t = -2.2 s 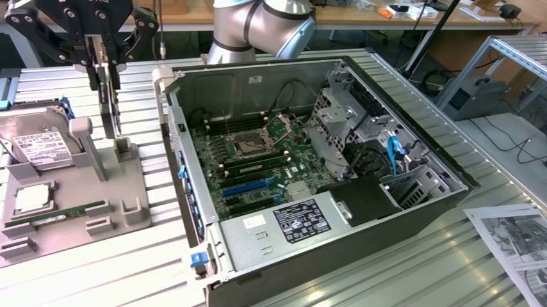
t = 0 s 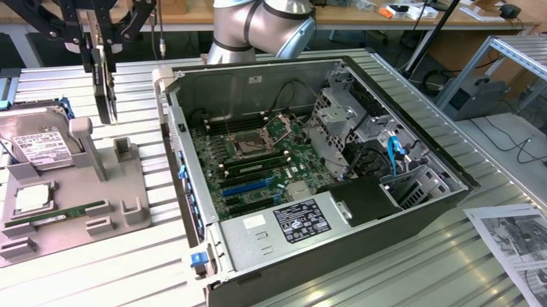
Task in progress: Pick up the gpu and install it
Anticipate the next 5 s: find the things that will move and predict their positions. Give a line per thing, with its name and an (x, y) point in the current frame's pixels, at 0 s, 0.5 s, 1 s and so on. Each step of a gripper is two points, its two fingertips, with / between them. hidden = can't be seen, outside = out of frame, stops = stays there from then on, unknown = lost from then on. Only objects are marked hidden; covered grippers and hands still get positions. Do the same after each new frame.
green graphics card with black fan: (102, 80) (109, 79) (116, 77) (123, 77) (130, 76) (136, 75) (142, 74) (149, 74) (157, 73) (164, 72) (171, 72)
black two-finger gripper: (92, 72)/(110, 72) (99, 72)/(117, 71) (107, 71)/(125, 70) (114, 71)/(132, 70) (122, 70)/(139, 69) (128, 70)/(145, 69) (134, 69)/(151, 68) (141, 69)/(158, 68) (148, 68)/(165, 67) (156, 68)/(172, 67) (163, 67)/(179, 67)

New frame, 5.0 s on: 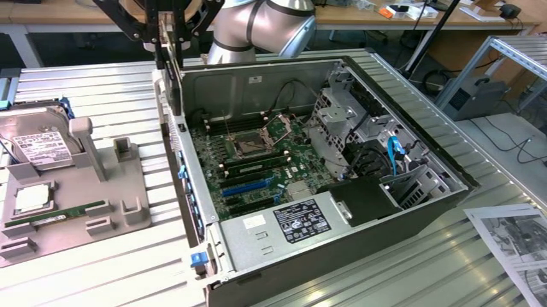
green graphics card with black fan: (171, 72) (178, 71) (185, 71) (192, 70) (198, 70) (205, 69) (207, 69) (209, 69) (212, 68) stops
black two-finger gripper: (163, 67)/(179, 67) (170, 67)/(186, 66) (178, 67)/(193, 66) (184, 67)/(200, 66) (191, 66)/(206, 65) (198, 66)/(214, 65) (201, 66)/(217, 65) (204, 66)/(219, 64) (207, 65)/(222, 64) stops

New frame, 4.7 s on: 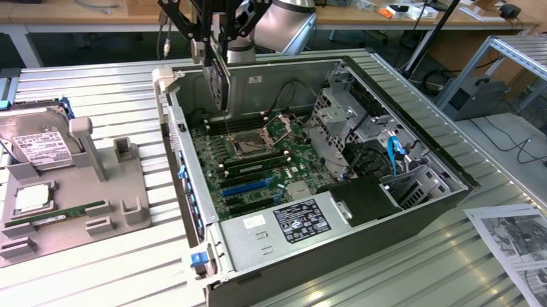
green graphics card with black fan: (215, 68) (217, 68) (222, 67) (229, 67) (235, 66) (241, 66) (247, 65) (250, 65) stops
black two-finger gripper: (209, 65)/(225, 64) (212, 65)/(227, 64) (217, 65)/(232, 63) (224, 64)/(239, 63) (230, 64)/(245, 63) (236, 64)/(251, 62) (242, 63)/(258, 62) (247, 63)/(262, 61) stops

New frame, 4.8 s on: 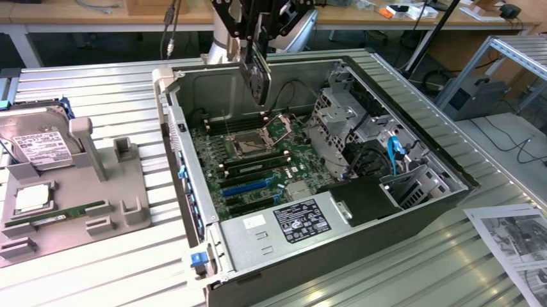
green graphics card with black fan: (253, 65) (253, 65) (253, 65) (254, 65) (254, 65) (252, 64) (250, 64) (247, 64) (244, 63) (241, 63) (239, 62)

